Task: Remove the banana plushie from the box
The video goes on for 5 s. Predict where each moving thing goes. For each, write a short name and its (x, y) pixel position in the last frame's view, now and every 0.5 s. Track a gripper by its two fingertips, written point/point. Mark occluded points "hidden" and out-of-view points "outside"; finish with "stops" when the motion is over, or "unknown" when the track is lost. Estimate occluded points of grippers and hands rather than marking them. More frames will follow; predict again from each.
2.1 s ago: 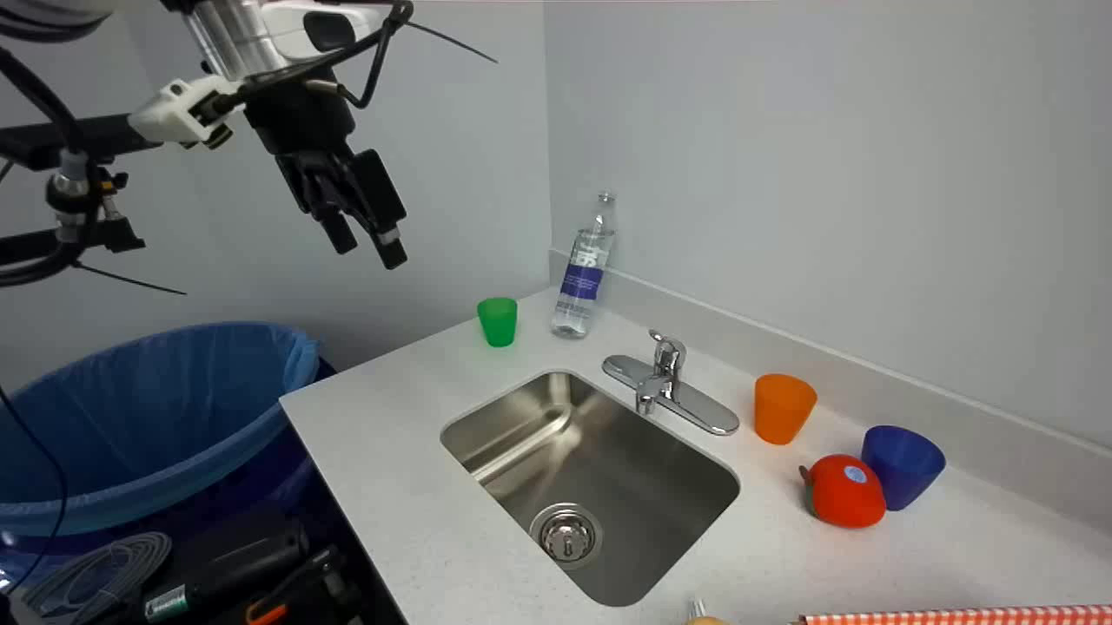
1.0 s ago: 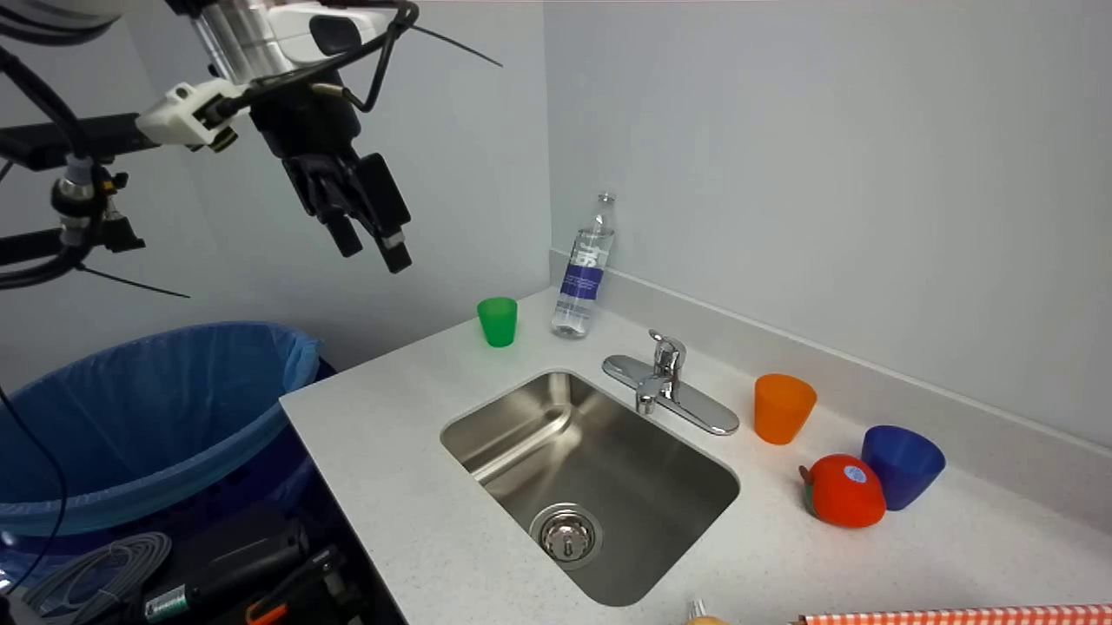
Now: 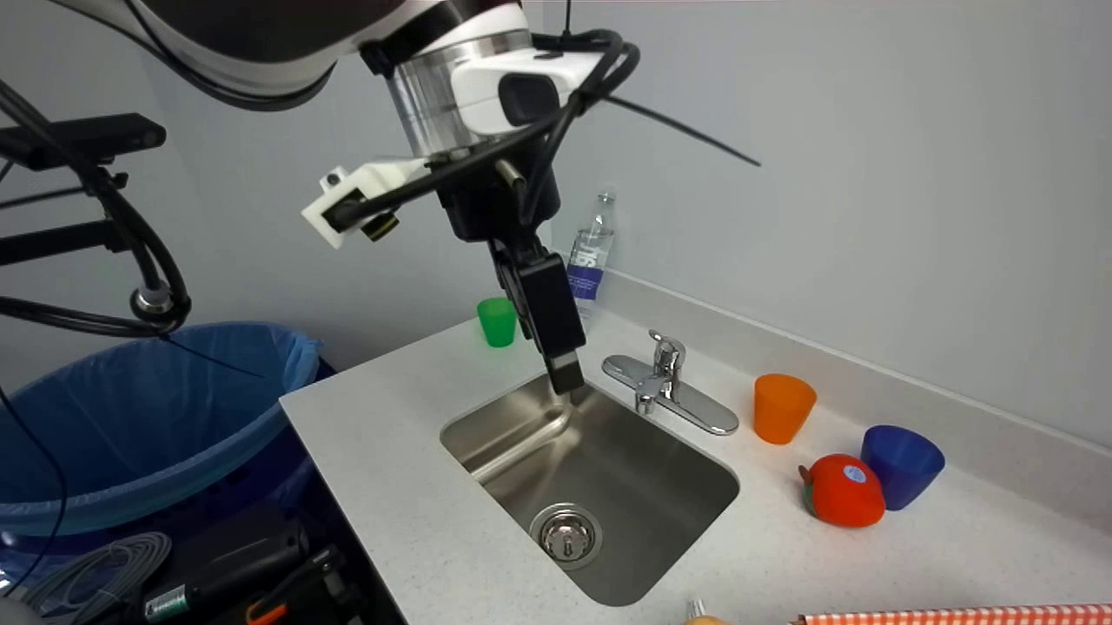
robot gripper: (542, 344)/(570, 389) (558, 353)/(580, 401) (563, 356)/(582, 404) (669, 407)/(682, 465) (824, 542)/(853, 576) (896, 613)/(937, 623) (907, 621)/(949, 623) (911, 623)/(954, 623) (910, 623)/(952, 623) (930, 564)/(963, 623) (925, 586)/(961, 623)

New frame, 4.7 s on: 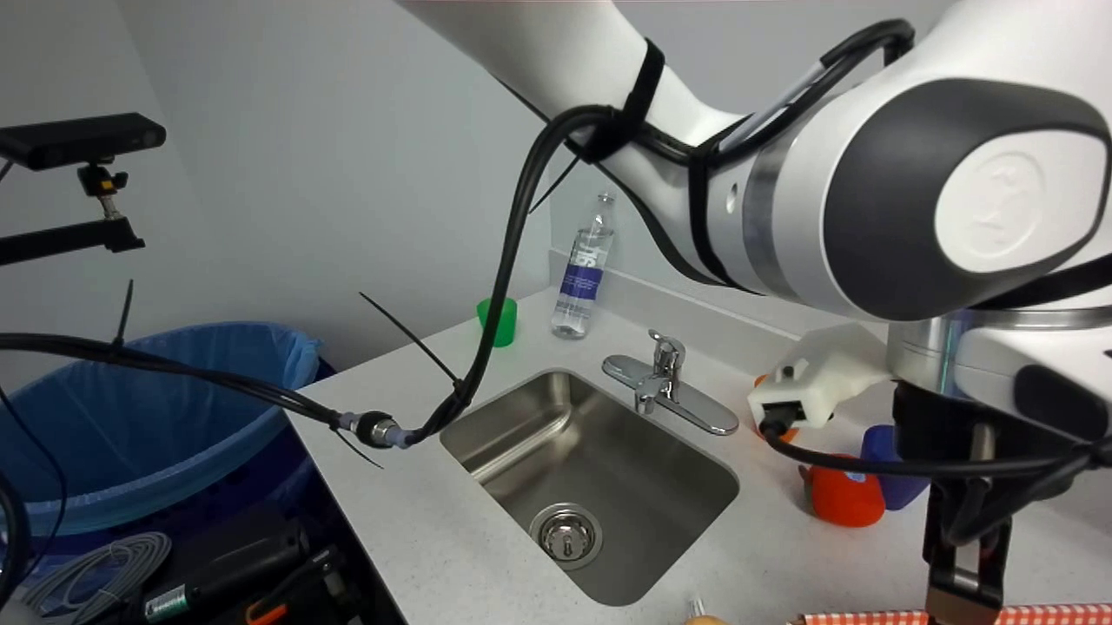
red checkered box: (952, 618) (952, 618) (952, 620) (952, 621) (952, 621) (952, 622) (952, 622) (952, 623) hidden hidden (897, 615)
robot gripper: (931, 547)/(963, 623) (920, 620)/(959, 623) (921, 623)/(960, 623) (923, 623)/(961, 623) (929, 617)/(965, 623) (934, 610)/(967, 623) (928, 618)/(962, 623) (923, 623)/(954, 623) (925, 623)/(939, 623) (935, 623)/(946, 623) (949, 593)/(962, 599)

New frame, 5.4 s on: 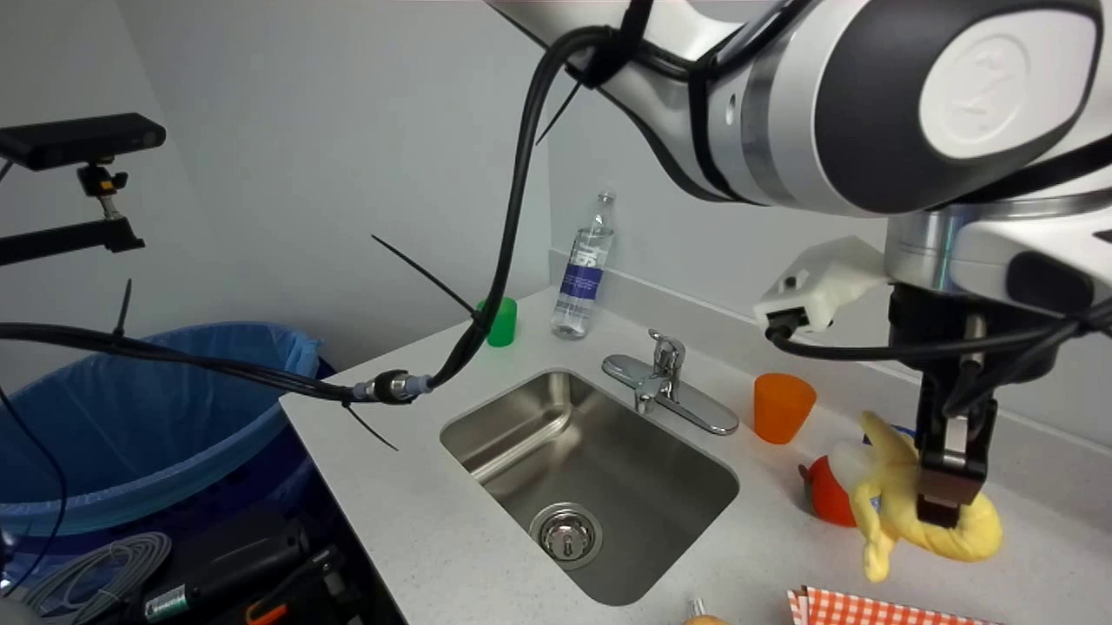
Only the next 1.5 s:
yellow banana plushie: (914, 504) (885, 513) (857, 522) (834, 529)
robot gripper: (930, 498)/(938, 523) (906, 506)/(913, 531) (882, 513)/(889, 539) (864, 519)/(869, 545)

